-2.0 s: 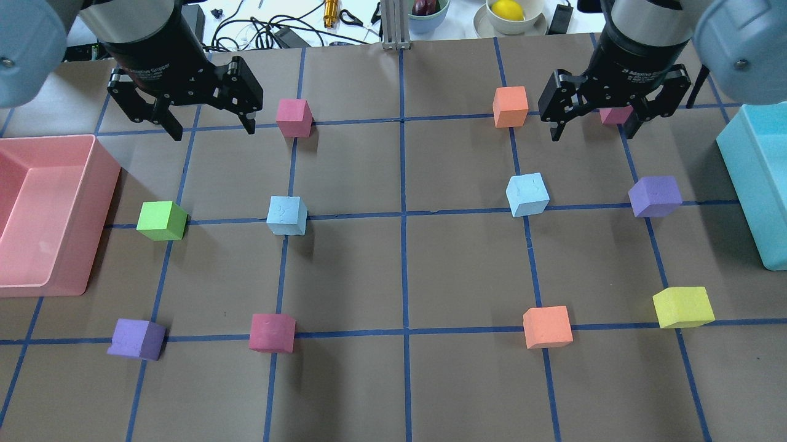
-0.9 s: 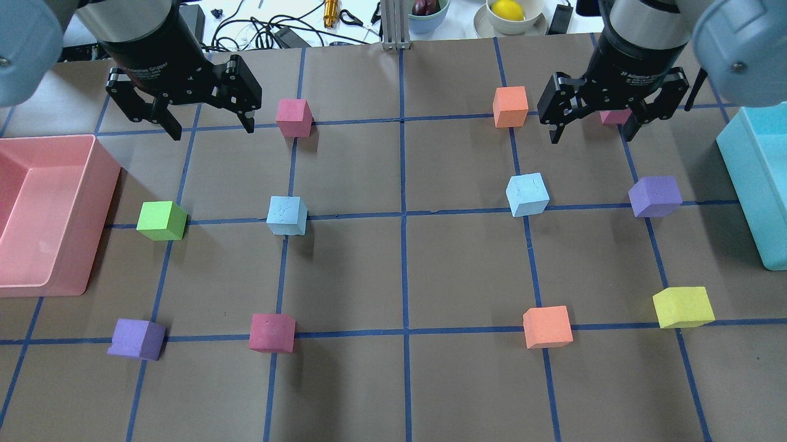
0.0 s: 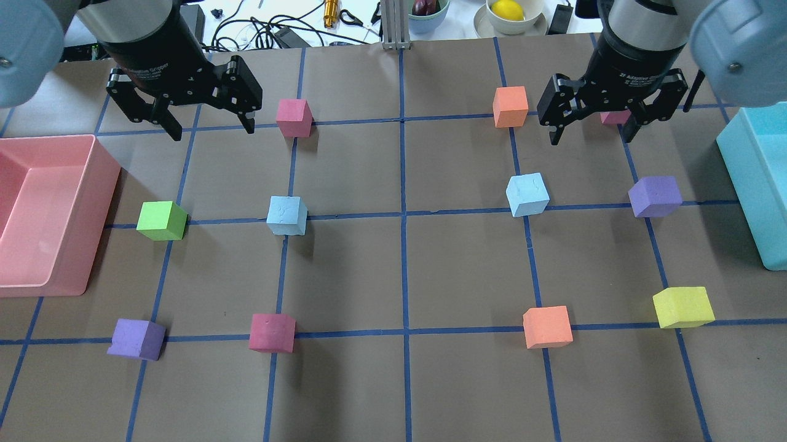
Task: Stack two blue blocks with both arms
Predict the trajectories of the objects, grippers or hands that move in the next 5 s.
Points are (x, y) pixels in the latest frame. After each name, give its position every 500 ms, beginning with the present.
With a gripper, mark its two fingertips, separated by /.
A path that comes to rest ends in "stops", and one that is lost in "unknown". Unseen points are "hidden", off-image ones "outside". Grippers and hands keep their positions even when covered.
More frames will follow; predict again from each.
light blue block: (528, 194) (528, 194) (528, 194) (528, 194) (528, 194) (517, 194) (501, 195) (446, 218) (407, 246) (405, 250) (405, 252)
robot's right gripper: (555, 140)/(621, 138) (539, 155)/(596, 153) (521, 156)/(569, 151) (511, 173)/(554, 166) (505, 189)/(546, 183) (510, 198)/(545, 194) (505, 192)/(531, 191) (427, 218)/(454, 222) (397, 246)/(423, 249) (395, 249)/(420, 251) (394, 255)/(419, 256)

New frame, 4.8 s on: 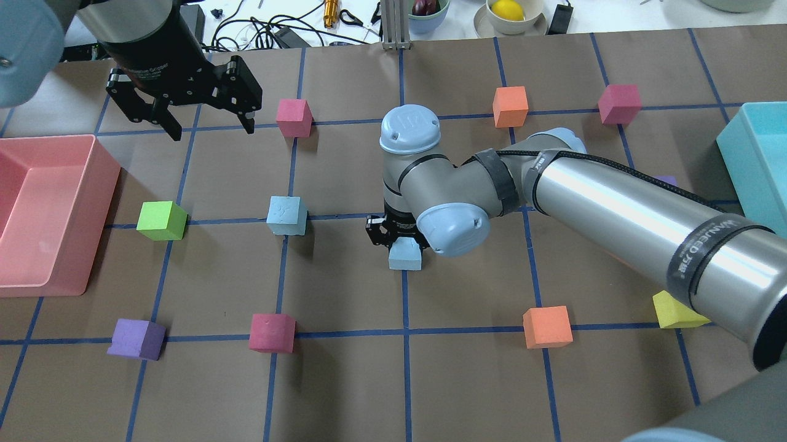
light blue block: (287, 215) (287, 215) (287, 215) (287, 215) (287, 215) (287, 215) (291, 214) (314, 210) (373, 226) (402, 243) (403, 245)
robot's left gripper: (182, 135)/(249, 128) (182, 135)/(249, 128) (184, 136)/(250, 129) (219, 154)/(275, 150) (258, 199)/(302, 197) (266, 217)/(308, 215) (277, 216)/(302, 215) (303, 208)/(328, 208) (360, 225)/(387, 221) (388, 244)/(414, 238) (390, 246)/(416, 241)
robot's right gripper: (394, 252)/(420, 253) (393, 255)/(419, 257) (385, 244)/(429, 248) (423, 190)/(472, 193) (503, 157)/(561, 157) (525, 154)/(589, 154) (536, 153)/(601, 154) (545, 143)/(611, 145) (551, 138)/(619, 140) stops

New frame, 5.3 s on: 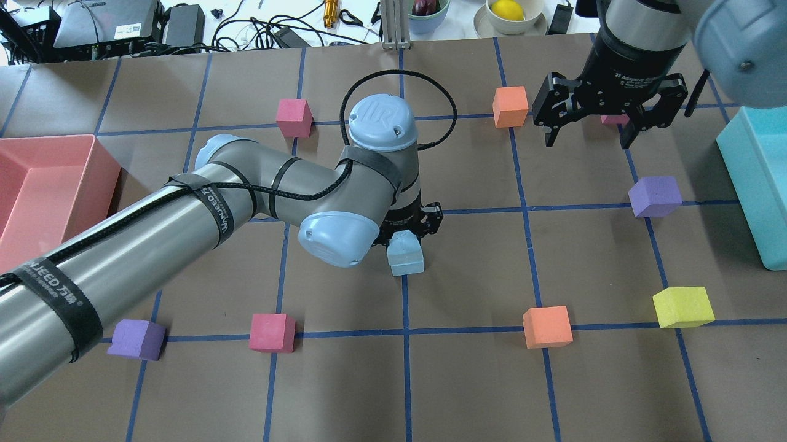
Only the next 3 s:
robot's left gripper: (389, 246)/(415, 241) (379, 244)/(425, 234) (351, 208)/(405, 194) (311, 167)/(374, 152) (242, 145)/(307, 140) (190, 131)/(255, 127) (189, 134)/(254, 129)

